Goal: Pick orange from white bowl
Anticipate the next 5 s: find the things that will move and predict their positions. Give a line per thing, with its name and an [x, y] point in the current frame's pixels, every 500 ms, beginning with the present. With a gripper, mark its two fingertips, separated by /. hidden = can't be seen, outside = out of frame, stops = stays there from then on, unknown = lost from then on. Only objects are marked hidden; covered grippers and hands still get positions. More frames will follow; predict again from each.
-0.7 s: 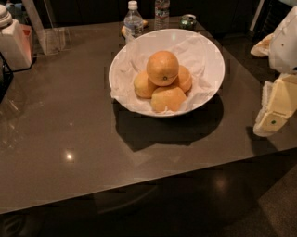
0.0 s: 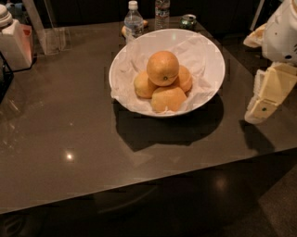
robot gripper: [251, 120]/[245, 42] [235, 105]/[228, 33] [220, 89]/[211, 24] [201, 92]/[192, 33] [183, 95]/[172, 42] [176, 94]/[166, 45] [169, 92]/[159, 48] [167, 94]/[161, 51] [165, 92]/[161, 53] [164, 89]/[161, 53] [163, 85]/[160, 50]

